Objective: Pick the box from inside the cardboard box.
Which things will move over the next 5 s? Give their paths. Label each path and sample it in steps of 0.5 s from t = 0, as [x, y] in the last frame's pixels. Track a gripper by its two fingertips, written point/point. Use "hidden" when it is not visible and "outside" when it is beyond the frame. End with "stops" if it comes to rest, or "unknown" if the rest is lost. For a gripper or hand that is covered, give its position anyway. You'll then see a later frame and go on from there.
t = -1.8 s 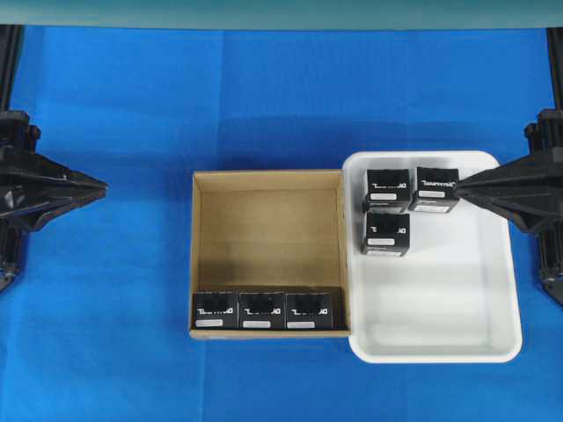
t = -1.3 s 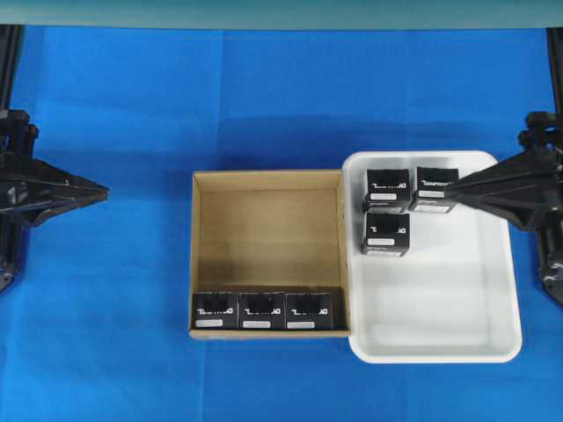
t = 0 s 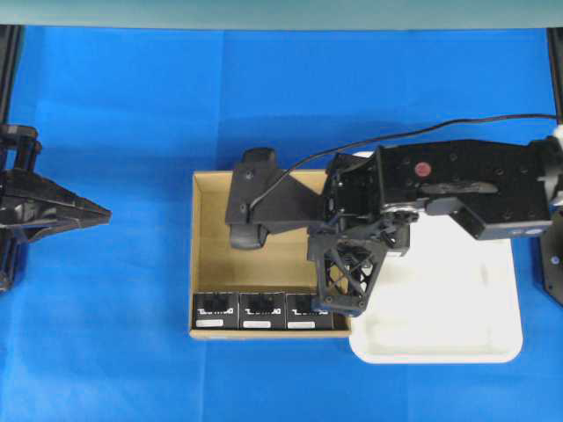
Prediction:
small black box with white label: [309, 311] [309, 311] [309, 311] [309, 311] [309, 311] [309, 311] [309, 309] [309, 296] [310, 278] [311, 262] [312, 254]
robot's right gripper: [318, 260]/[318, 258] [305, 292]/[306, 269] [297, 319]/[304, 258] [294, 319]/[302, 261] [297, 330]/[303, 271] [298, 332]/[304, 273] [302, 325]/[309, 268] [302, 306]/[312, 251] [307, 285]/[319, 232] [306, 267]/[320, 215] [307, 262]/[322, 211]

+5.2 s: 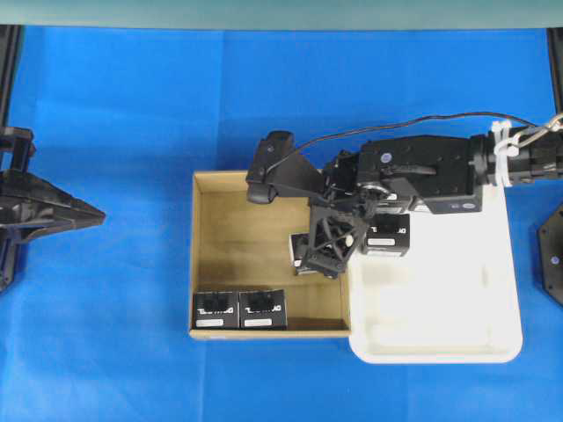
robot's right gripper: [309, 262]/[324, 210] [305, 266]/[319, 212] [310, 269]/[304, 209] [331, 279]/[317, 220] [331, 271]/[316, 204] [331, 271]/[317, 209] [317, 285]/[303, 227] [322, 285]/[309, 230] [319, 286]/[307, 231] [319, 279]/[311, 243] [307, 269]/[299, 231]

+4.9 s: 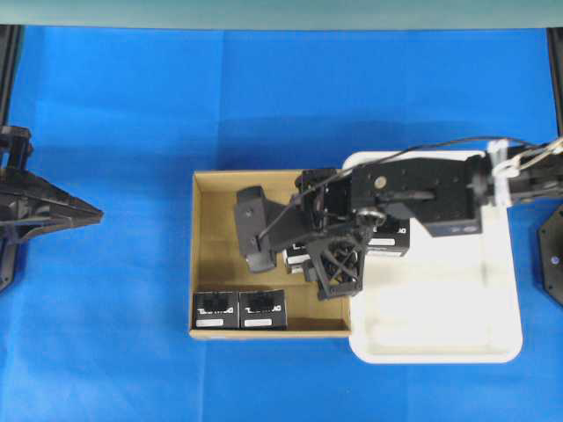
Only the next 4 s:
small black box with white label: [306, 250] [325, 209] [358, 181] [439, 175] [448, 212] [447, 236] [438, 239] stops
robot's right gripper: [307, 274]/[299, 236] [325, 237]/[319, 193] [349, 212]/[344, 164] [450, 203]/[449, 159] [468, 240]/[466, 200] [442, 260]/[440, 223] [438, 261]/[437, 226] [435, 265]/[435, 214] [434, 254]/[434, 200]

